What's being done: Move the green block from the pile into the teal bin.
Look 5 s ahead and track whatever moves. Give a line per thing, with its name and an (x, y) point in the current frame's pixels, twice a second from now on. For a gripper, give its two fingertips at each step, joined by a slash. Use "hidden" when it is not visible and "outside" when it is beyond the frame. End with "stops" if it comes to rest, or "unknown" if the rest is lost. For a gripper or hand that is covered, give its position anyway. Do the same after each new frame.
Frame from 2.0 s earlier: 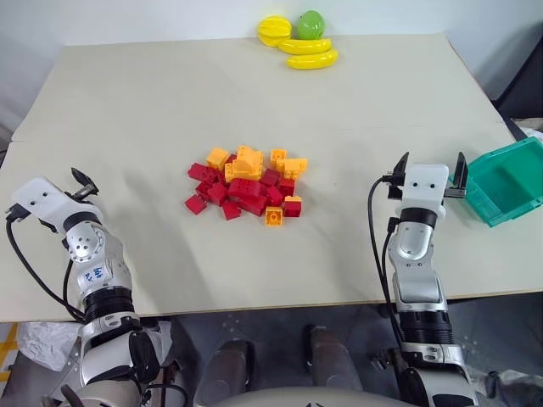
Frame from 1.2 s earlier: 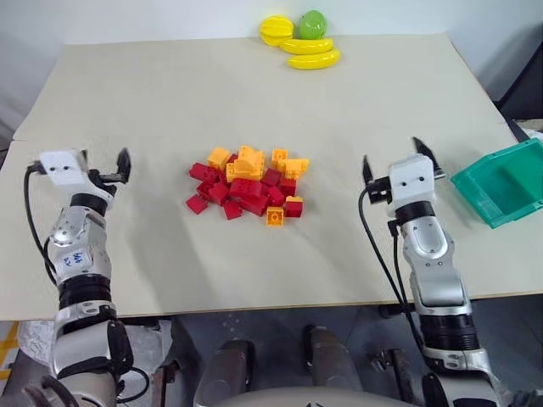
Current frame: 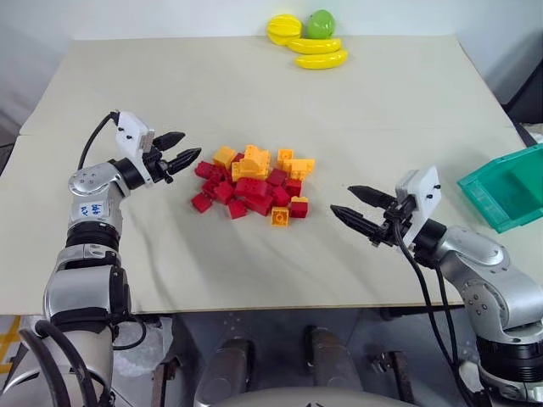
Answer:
long red block: (251, 187) (251, 187) (251, 187) (251, 187) (263, 201) (283, 224) (292, 248) stops
large stepped yellow block: (250, 163) (250, 163) (250, 163) (250, 163) (261, 171) (279, 185) (286, 191) (286, 191) (287, 191) stops
red and yellow block: (299, 207) (299, 207) (299, 207) (299, 207) (308, 207) (323, 208) stops
small red block: (280, 196) (280, 196) (280, 196) (280, 196) (287, 201) (298, 209) (305, 215) stops
left gripper: (186, 134)/(202, 149) (194, 140)/(215, 167) (210, 146)/(222, 179) (217, 156)/(224, 177) (235, 169)/(239, 180) (264, 183)/(266, 189) (254, 181)/(258, 190) (199, 172)/(212, 195) (192, 166)/(205, 195) (221, 166)/(227, 197) (251, 167)/(249, 199)
right gripper: (330, 206)/(348, 188) (326, 216)/(351, 187) (327, 211)/(351, 180) (327, 208)/(351, 176) (329, 207)/(354, 174) (332, 208)/(357, 175) (334, 210)/(359, 176) (335, 213)/(356, 178) (336, 209)/(358, 174) (336, 208)/(361, 175) (337, 207)/(364, 175)

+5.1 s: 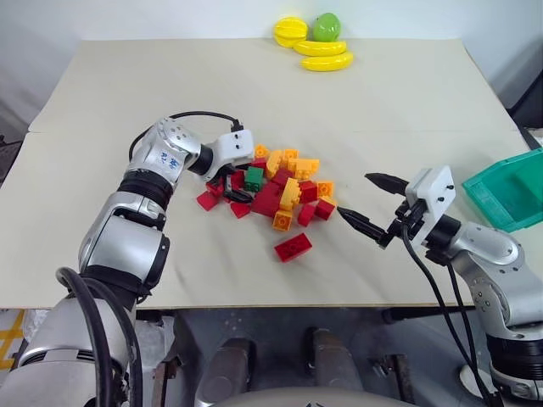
green block: (254, 179) (286, 192) (336, 210) (371, 226) (378, 230) (376, 230) (376, 227) (378, 221) (379, 215) (377, 212) hidden
left gripper: (257, 167)/(253, 199) (290, 180)/(286, 206) (336, 197)/(333, 224) (344, 184)/(342, 218) (303, 166)/(302, 205) (263, 185)/(264, 225) (255, 202)/(257, 245) (257, 201)/(260, 244) (260, 199)/(264, 242) (261, 198)/(266, 241) (304, 183)/(310, 227)
right gripper: (337, 207)/(365, 176) (354, 208)/(384, 178) (383, 213)/(417, 184) (415, 236)/(454, 210) (414, 254)/(451, 228) (381, 240)/(410, 213) (369, 230)/(391, 206) (365, 229)/(387, 206) (361, 227)/(384, 206) (360, 220)/(382, 201) (439, 212)/(457, 195)

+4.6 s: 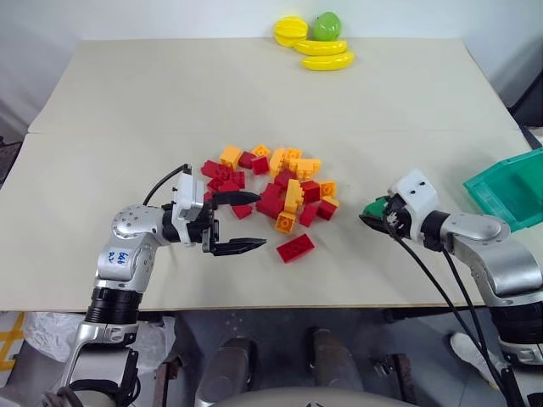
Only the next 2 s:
green block: (378, 209) hidden hidden (512, 182) (524, 182)
left gripper: (261, 198)/(266, 241) (314, 179)/(321, 224) (354, 165)/(361, 211) (326, 153)/(335, 195) (222, 160)/(243, 189)
right gripper: (359, 215)/(379, 199) (459, 211)/(476, 193) outside (517, 187)/(515, 174) (423, 231)/(440, 204)

